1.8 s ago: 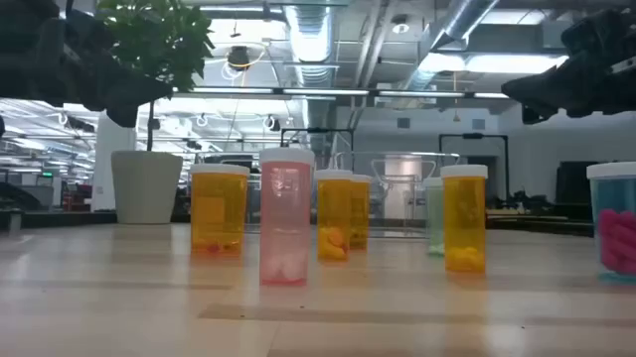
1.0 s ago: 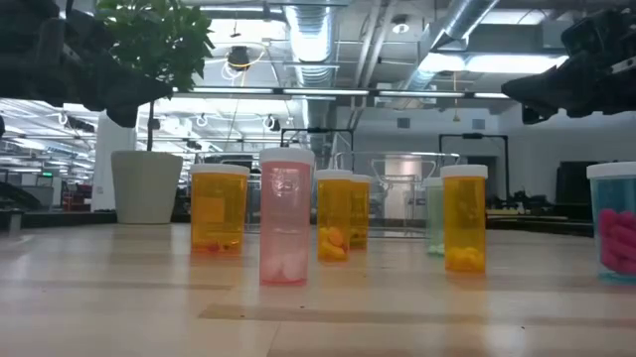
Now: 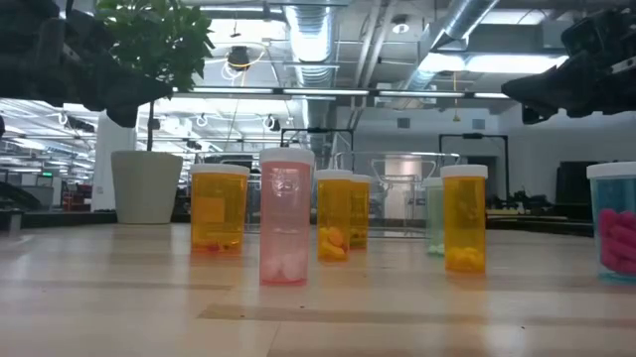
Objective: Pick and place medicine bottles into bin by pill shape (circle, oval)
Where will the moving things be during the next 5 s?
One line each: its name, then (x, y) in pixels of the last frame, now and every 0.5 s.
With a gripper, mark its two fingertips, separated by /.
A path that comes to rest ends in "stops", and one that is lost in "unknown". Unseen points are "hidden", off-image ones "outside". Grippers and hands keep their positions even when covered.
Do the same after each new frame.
robot's left gripper: (170, 89)/(170, 89) (170, 88)/(170, 88) (174, 91)/(174, 91) (157, 11)/(157, 11) (166, 13)/outside (170, 17)/outside (170, 18)/outside (171, 21)/outside (172, 26)/outside (173, 30)/outside (173, 31)/outside
robot's right gripper: (506, 93)/(502, 95) (504, 89)/(501, 92) (499, 79)/(496, 84) outside outside/(506, 18) outside outside (597, 37)/(561, 71) (598, 33)/(530, 88) (604, 142)/(540, 168) outside/(566, 182)

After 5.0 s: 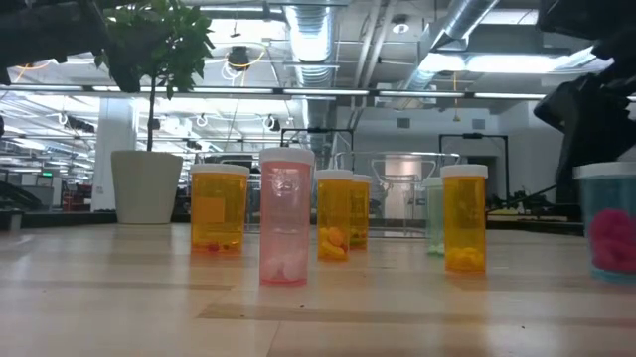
teal bottle with pink pills: (614, 221) (617, 221) (617, 221) (617, 221) (617, 221) (617, 221) (616, 221) (606, 218) (566, 163) (466, 86) (400, 108)
robot's left gripper: (173, 31)/outside (173, 31)/outside (173, 31)/outside (173, 33)/outside (175, 37)/(165, 5) stops
robot's right gripper: outside/(566, 182) outside/(560, 182) outside/(561, 183) outside/(556, 183) outside/(561, 176) outside/(555, 201) outside/(558, 205) (611, 204)/(576, 206) (567, 161)/(540, 168) (461, 55)/(456, 65) (387, 94)/(389, 97)

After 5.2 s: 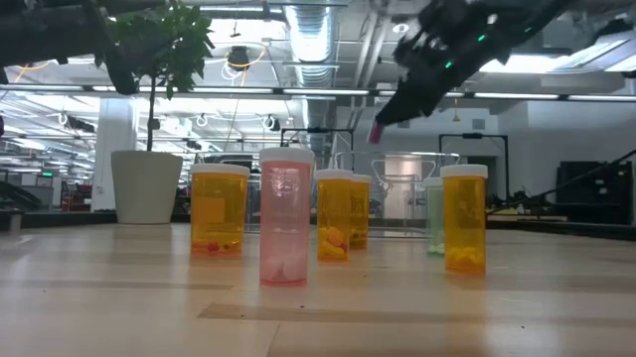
robot's left gripper: (173, 37)/(165, 5) (173, 36)/(165, 6) (173, 38)/(166, 8) (173, 38)/(166, 9) (173, 38)/(166, 9) (173, 38)/(166, 9) (173, 38)/(167, 9) (172, 38)/(167, 10) (171, 42)/(169, 18) stops
robot's right gripper: (373, 122)/(376, 125) (353, 182)/(355, 183) (353, 194)/(356, 195) (356, 196)/(359, 197) (356, 195)/(358, 196) (355, 194)/(357, 195) (353, 192)/(354, 193) (354, 194)/(354, 193) (360, 204)/(359, 204) (359, 218)/(359, 217) (352, 204)/(352, 204)

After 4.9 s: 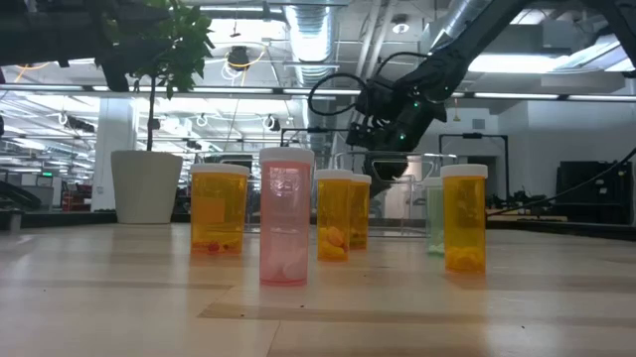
robot's right gripper: (354, 206)/(353, 206) (349, 203)/(349, 203) (347, 202)/(348, 202) (345, 210)/(346, 210) (347, 211)/(347, 211) (347, 212)/(348, 211) (345, 202)/(346, 202) (365, 185)/(365, 188) (439, 113)/(438, 126) (482, 128)/(475, 143) (457, 147)/(444, 160)

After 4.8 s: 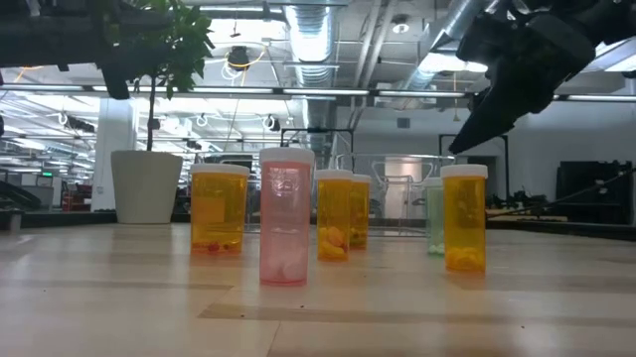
green pill bottle: (438, 216) (438, 216) (438, 216) (438, 216) (438, 216) (438, 216) (431, 222) (406, 237) (385, 244) stops
pale yellow pill bottle: hidden hidden hidden hidden hidden hidden hidden (439, 216) (439, 215) (436, 197) (419, 165)
robot's right gripper: (460, 137)/(451, 150) (442, 176)/(429, 183) (435, 178)/(423, 185) (436, 178)/(424, 185) (436, 177)/(424, 185) (439, 176)/(426, 185) (435, 172)/(423, 182) (431, 190)/(418, 197) (429, 200)/(422, 203) (427, 196)/(422, 198) (407, 82)/(405, 89)

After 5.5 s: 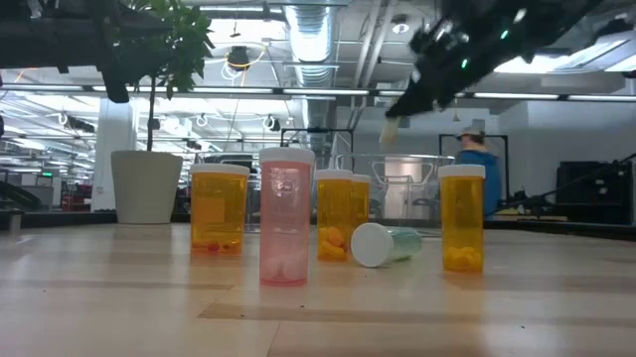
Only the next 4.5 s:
pale yellow pill bottle: (391, 127) (376, 190) (373, 206) (377, 211) stops
robot's right gripper: (384, 119)/(387, 120) (370, 180)/(375, 179) (365, 202)/(370, 201) (369, 205)/(373, 204) (366, 200)/(373, 198) (374, 122)/(378, 126) (413, 70)/(399, 91) (428, 113)/(405, 133) (436, 157)/(414, 171) (451, 183)/(429, 192)

